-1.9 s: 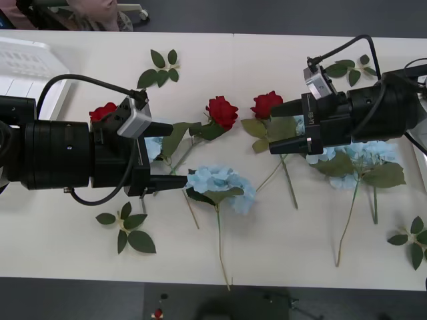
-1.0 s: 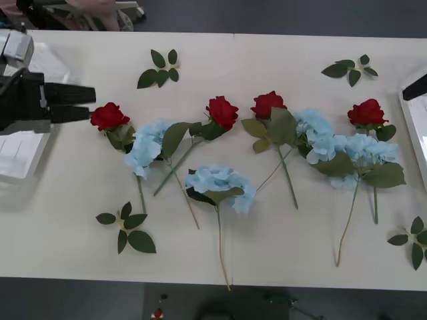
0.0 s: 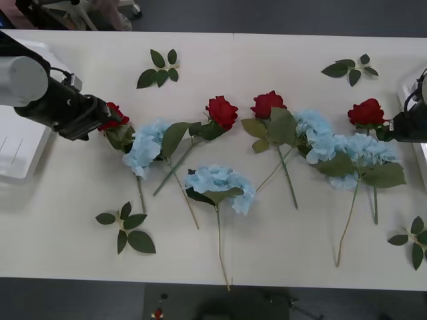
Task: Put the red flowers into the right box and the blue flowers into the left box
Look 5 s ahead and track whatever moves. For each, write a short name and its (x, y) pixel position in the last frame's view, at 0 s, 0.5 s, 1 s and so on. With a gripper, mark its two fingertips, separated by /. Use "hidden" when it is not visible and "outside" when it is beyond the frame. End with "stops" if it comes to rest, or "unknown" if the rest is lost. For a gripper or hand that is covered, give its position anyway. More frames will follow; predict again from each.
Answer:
red rose: (121, 142) (121, 142) (135, 125) (171, 82) (206, 39) (234, 14) (251, 15) (268, 17) stops
red rose: (372, 143) (367, 144) (368, 141) (377, 132) (385, 122) (385, 115) (371, 112) (357, 109) (357, 109) hidden hidden
robot's left gripper: (120, 120)/(91, 136) (136, 138)/(105, 146) (128, 140)/(112, 143) (116, 133)/(116, 133) outside outside outside stops
robot's right gripper: (389, 138)/outside (360, 143)/(394, 144) (379, 141)/(381, 141) (381, 133)/(381, 133) (393, 95)/(401, 96) (374, 121)/(410, 126) (360, 85)/(385, 90) (353, 102)/(378, 100) (313, 61)/(331, 52) (280, 84)/(301, 68) (235, 73)/(257, 55)

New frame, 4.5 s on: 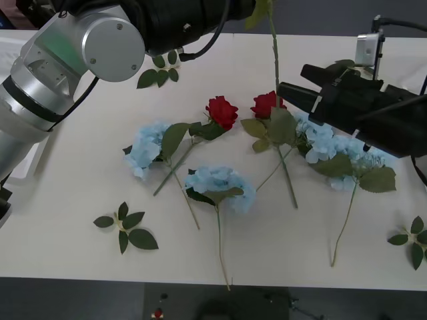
red rose: (268, 17) (267, 14) (265, 12) (264, 10) (344, 23) hidden hidden hidden hidden hidden hidden
blue hydrangea: (159, 155) (159, 155) (159, 155) (159, 155) (159, 155) (159, 155) (159, 154) (158, 153) (157, 151) (149, 129) (48, 89)
robot's left gripper: outside outside outside outside outside (194, 69)/(163, 66) (173, 199)/(142, 201) (188, 159)/(159, 173) (179, 156)/(150, 162) (157, 142)/(156, 142) (48, 113)/(48, 113)
robot's right gripper: (280, 84)/(301, 68) (235, 73)/(257, 55) (224, 74)/(225, 73) (225, 74)/(225, 73) (295, 90)/(296, 90) outside outside outside outside (401, 114)/(417, 78) (385, 122)/(392, 89)

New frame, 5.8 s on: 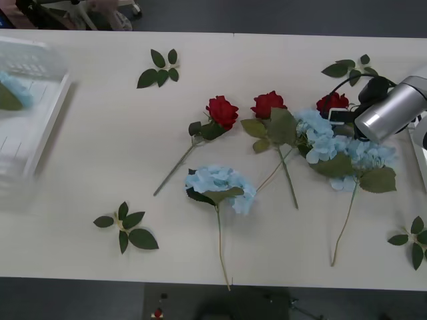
red rose: (356, 114) hidden hidden hidden hidden (424, 113) stops
red rose: (206, 133) (206, 133) (206, 133) (204, 131) (202, 129) (199, 127) (225, 90) (250, 53) (276, 17) (276, 17) (272, 15)
robot's left gripper: outside (91, 88)/(65, 76) (190, 119)/(169, 97) (208, 144)/(189, 122) (199, 140)/(197, 137) (197, 131)/(197, 131) (231, 17)/(231, 17) outside stops
robot's right gripper: (365, 126)/(366, 124) (371, 112)/(372, 112) outside outside outside (415, 93)/outside (368, 124)/(388, 136) (358, 117)/(374, 127) (315, 101)/(331, 94) (277, 98)/(296, 83) (242, 63)/(255, 55)

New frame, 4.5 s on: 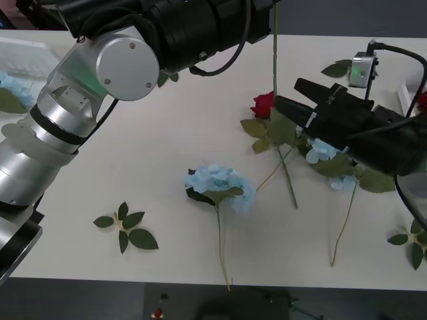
red rose: (276, 17) (272, 15) (268, 14) (297, 15) (348, 18) (399, 20) hidden hidden hidden hidden hidden
blue hydrangea: (220, 199) (220, 199) (220, 199) (220, 199) (220, 199) (220, 199) (220, 199) (221, 198) (229, 194) hidden hidden
robot's left gripper: outside outside outside outside outside/(224, 6) (176, 173)/(155, 156) (206, 238)/(178, 218) (224, 220)/(195, 203) (237, 212)/(216, 199) (209, 197)/(209, 197) outside
robot's right gripper: (277, 98)/(296, 83) (242, 63)/(255, 55) (240, 63)/(240, 63) (239, 61)/(240, 61) (256, 64)/(256, 64) (399, 99)/(399, 99) outside outside outside (401, 135)/(426, 144) (375, 167)/(407, 179)

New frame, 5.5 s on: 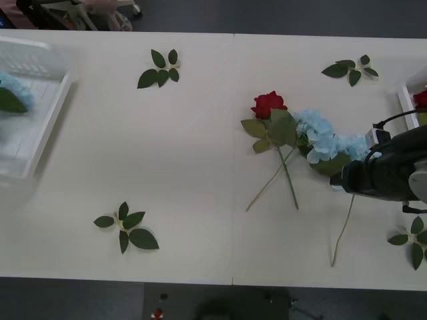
blue hydrangea: (355, 175) (355, 175) (349, 173) (329, 142) (301, 94) (275, 50) (260, 32) (258, 30) (219, 25) (83, 17) (17, 31)
robot's left gripper: outside (10, 97)/outside (168, 134)/(151, 113) (194, 181)/(182, 145) (189, 180)/(176, 144) (204, 162)/(188, 132) (248, 138)/(232, 122) (246, 130)/(246, 129) (239, 125)/(238, 125) (65, 95)/(65, 95) outside
robot's right gripper: (334, 181)/(368, 188) (336, 186)/(369, 195) (342, 185)/(348, 186) (345, 156)/(345, 156) (323, 96)/(324, 96) (260, 73)/(260, 73) (247, 54)/(248, 54) (247, 54)/(248, 54) (241, 51)/(257, 57) (244, 77)/(264, 91) (296, 137)/(320, 167)

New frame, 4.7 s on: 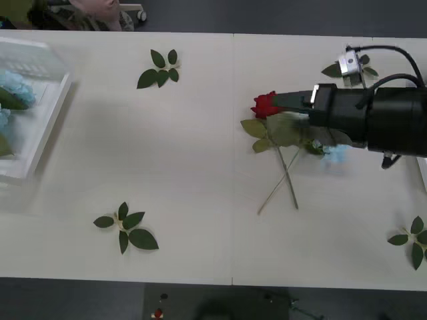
blue hydrangea: (10, 12) (21, 43) (17, 66) (17, 70) stops
blue hydrangea: (306, 142) (306, 142) (306, 142) (306, 142) (306, 143) (309, 131) (319, 95) (295, 41) (270, 8) (267, 7) (267, 5)
robot's left gripper: outside outside outside outside (161, 119)/(146, 81) (196, 151)/(188, 109) (199, 150)/(192, 110) (194, 132)/(187, 101) (228, 112)/(214, 98) (249, 88)/(240, 81) (244, 84)/(244, 84)
robot's right gripper: (274, 102)/(291, 126) (298, 134)/(321, 168) (295, 126)/(316, 157) (291, 145)/(316, 168) (297, 150)/(310, 158) (305, 152)/(305, 152) (317, 108)/(317, 108) (290, 58)/(290, 58) (261, 14)/(261, 14) (257, 14)/(257, 14) (257, 13)/(257, 14)

